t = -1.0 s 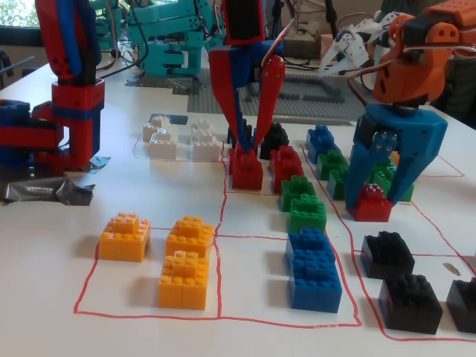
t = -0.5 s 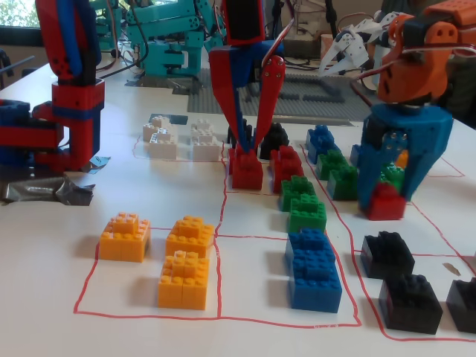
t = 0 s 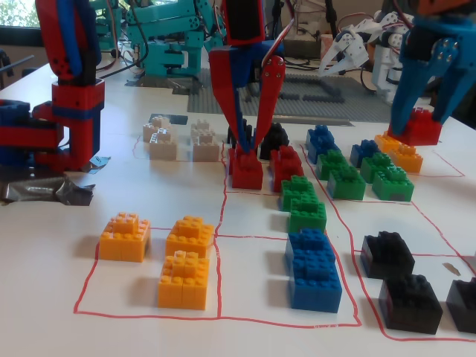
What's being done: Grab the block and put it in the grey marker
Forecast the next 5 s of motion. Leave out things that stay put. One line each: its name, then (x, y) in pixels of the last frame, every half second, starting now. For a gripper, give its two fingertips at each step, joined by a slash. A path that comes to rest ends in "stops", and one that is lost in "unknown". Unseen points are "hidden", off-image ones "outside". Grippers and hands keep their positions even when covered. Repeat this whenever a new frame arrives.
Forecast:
red block: (418, 128) (419, 112) (416, 113) (414, 117) (412, 121) (415, 122) (415, 126) stops
blue block: (315, 284) (315, 284) (315, 284) (315, 284) (315, 284) (315, 284) (315, 284) (315, 284) (315, 284) (309, 285) (306, 255)
left gripper: (246, 152)/(253, 149) (246, 152)/(253, 149) (230, 172)/(258, 169) (211, 197)/(264, 195) (202, 220)/(277, 219) (236, 240)/(316, 239) (264, 254)/(345, 255) (275, 268)/(354, 272) (277, 277)/(355, 284) (280, 279)/(339, 288) (279, 253)/(334, 258)
right gripper: (396, 133)/(438, 123) (400, 118)/(437, 110) (400, 118)/(433, 112) (399, 120)/(429, 117) (399, 123)/(427, 121) (402, 124)/(430, 122) (400, 124)/(433, 126) (411, 112)/(440, 116) (410, 106)/(421, 107) (416, 123)/(422, 124) (420, 131)/(426, 132)

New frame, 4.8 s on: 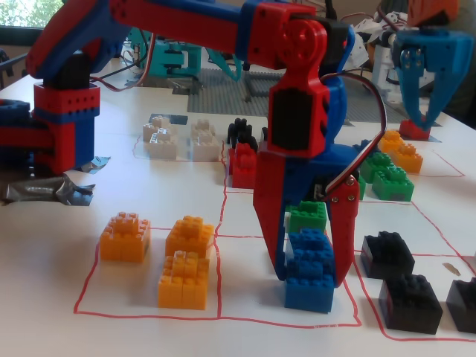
blue block: (309, 284) (301, 211) (290, 143) (266, 94) (229, 67) (189, 75) (173, 94) (172, 107) (172, 114) stops
left gripper: (283, 280)/(337, 287) (273, 212)/(331, 215) (261, 148)/(319, 147) (243, 98)/(283, 95) (211, 71)/(239, 66) (177, 80)/(196, 75) (164, 99)/(180, 94) (163, 107)/(176, 102) (164, 103)/(173, 97) (180, 68)/(186, 66) (225, 54)/(230, 52)
right gripper: (420, 129)/(426, 129) (420, 135)/(425, 136) (419, 141)/(425, 142) (419, 141)/(425, 142) (420, 141)/(426, 143) (421, 142)/(426, 144) (421, 142)/(426, 144) (421, 142)/(426, 144) (422, 143)/(427, 145) (426, 147)/(431, 149) (430, 150)/(434, 152)

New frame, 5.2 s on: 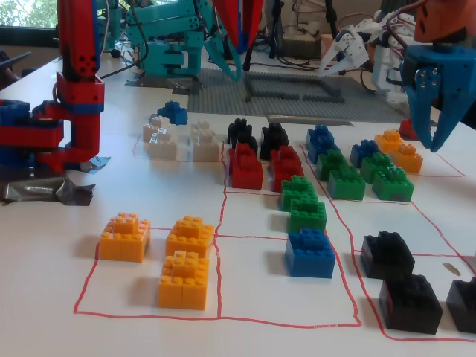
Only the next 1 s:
left gripper: (240, 54)/(244, 52) (251, 83)/(258, 81) (256, 117)/(263, 115)
right gripper: (430, 150)/(434, 152) (445, 159)/(450, 163) (431, 184)/(434, 190)

